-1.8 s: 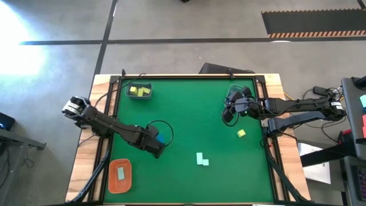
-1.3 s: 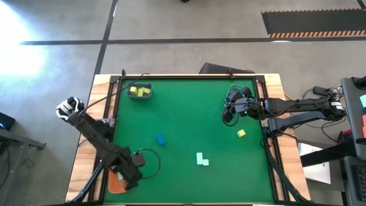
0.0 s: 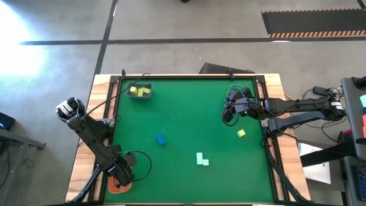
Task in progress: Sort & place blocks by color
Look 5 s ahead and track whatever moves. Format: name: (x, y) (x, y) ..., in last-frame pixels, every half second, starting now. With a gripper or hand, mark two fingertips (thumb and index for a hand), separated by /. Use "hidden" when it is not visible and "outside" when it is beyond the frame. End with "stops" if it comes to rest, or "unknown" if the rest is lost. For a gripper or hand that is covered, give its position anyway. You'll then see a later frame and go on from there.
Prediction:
yellow block: (241, 133) hidden hidden hidden hidden (241, 133) hidden hidden (204, 125) (203, 127) (201, 130)
robot's left gripper: (118, 164)/(120, 171) (136, 158)/(137, 164) (154, 146)/(154, 151) (159, 136)/(159, 141) (160, 133)/(161, 138) (160, 132)/(160, 138) (161, 133)/(161, 138) (167, 135)/(167, 140) (185, 134)/(185, 140) (193, 131)/(194, 141) (201, 129)/(202, 140)
robot's right gripper: (224, 101)/(225, 99) (220, 111)/(221, 110) (230, 128)/(231, 127) (246, 129)/(247, 128) (240, 131)/(246, 127) (239, 135)/(246, 129) (240, 134)/(244, 131) (234, 129)/(237, 126) (208, 121)/(209, 117) (204, 129)/(203, 126) (202, 131)/(201, 127)

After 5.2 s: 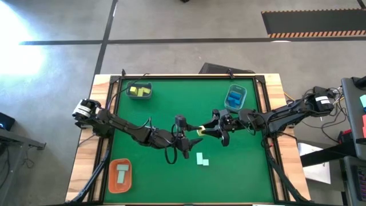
yellow block: (201, 131) (201, 130) (201, 130) (187, 125) hidden hidden hidden hidden hidden hidden hidden
human hand: outside outside outside outside outside outside (110, 205)/(120, 200) (112, 202)/(122, 196) (113, 198)/(122, 195) (112, 196)/(122, 195) outside
robot's left gripper: (202, 129)/(203, 138) (202, 128)/(203, 133) (202, 128)/(203, 133) (188, 123)/(188, 128) (162, 93)/(163, 98) (143, 83)/(143, 87) (144, 87)/(143, 91) (145, 88)/(145, 92) (144, 88)/(144, 92) (144, 87)/(144, 93) (148, 86)/(149, 94)
robot's right gripper: (202, 131)/(201, 127) (202, 131)/(201, 127) (203, 130)/(201, 124) (206, 123)/(206, 117) stops

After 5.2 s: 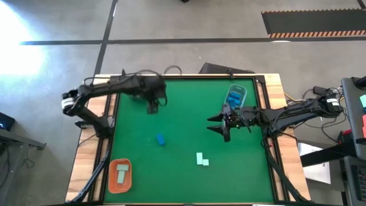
blue block: (161, 140) (161, 140) hidden hidden hidden hidden (188, 134) (195, 132) (201, 131) (202, 130) (204, 127)
robot's left gripper: (156, 94)/(156, 102) (165, 127)/(163, 135) (164, 136)/(160, 143) (162, 137)/(157, 144) (163, 137)/(159, 144) (161, 138)/(159, 142) (186, 131)/(185, 136) (200, 128)/(201, 134) (203, 129)/(203, 134) (203, 127)/(204, 133) (200, 122)/(202, 133)
robot's right gripper: (207, 127)/(207, 120) (208, 130)/(208, 124) (208, 130)/(208, 124) (208, 130)/(208, 124) (208, 130)/(208, 124) (208, 130)/(208, 124) (209, 134)/(208, 126) (205, 135)/(204, 126) (201, 134)/(200, 126) stops

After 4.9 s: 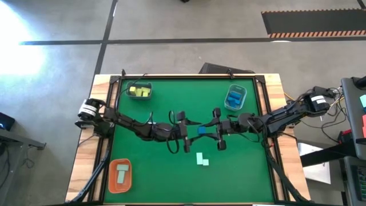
blue block: (202, 130) (214, 115) hidden hidden hidden hidden hidden hidden (236, 103) stops
robot's left gripper: (202, 124)/(204, 134) (194, 119)/(196, 129) (191, 115)/(193, 125) (189, 114)/(192, 125) (189, 114)/(192, 125) (189, 114)/(192, 125) (188, 115)/(191, 125) (189, 122)/(192, 132) (189, 129)/(191, 140) (193, 140)/(195, 151) (204, 154)/(205, 166)
robot's right gripper: (200, 133)/(200, 128) (210, 119)/(211, 115) (226, 100)/(228, 97) (230, 100)/(231, 97) (229, 103)/(231, 99) (230, 101)/(232, 96) (226, 102)/(228, 99) (215, 122)/(215, 120) (207, 146)/(207, 145) (209, 155)/(209, 155) (211, 163)/(211, 163)

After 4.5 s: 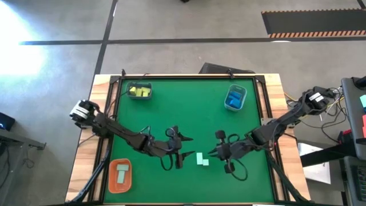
long mint green block: (200, 158) (200, 158) (200, 158) (200, 158) (200, 158) (200, 158) (198, 158) (189, 156) hidden hidden hidden
robot's left gripper: (193, 140)/(195, 151) (204, 154)/(205, 166) (203, 156)/(205, 171) (200, 151)/(202, 167) (201, 151)/(203, 166) (200, 151)/(201, 165) (200, 152)/(201, 163) (190, 150)/(191, 162) (153, 161)/(156, 172) (126, 171)/(127, 183) (120, 170)/(120, 181)
robot's right gripper: (209, 155)/(209, 155) (211, 163)/(211, 163) stops

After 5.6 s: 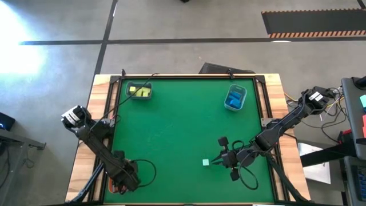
robot's left gripper: (116, 169)/(116, 180) (116, 169)/(116, 181) (116, 170)/(116, 182) (116, 171)/(115, 184) (116, 171)/(116, 185) (123, 172)/(126, 186) (162, 154)/(163, 169) (172, 141)/(172, 155) (183, 135)/(183, 149) (186, 135)/(186, 149) (186, 135)/(186, 149)

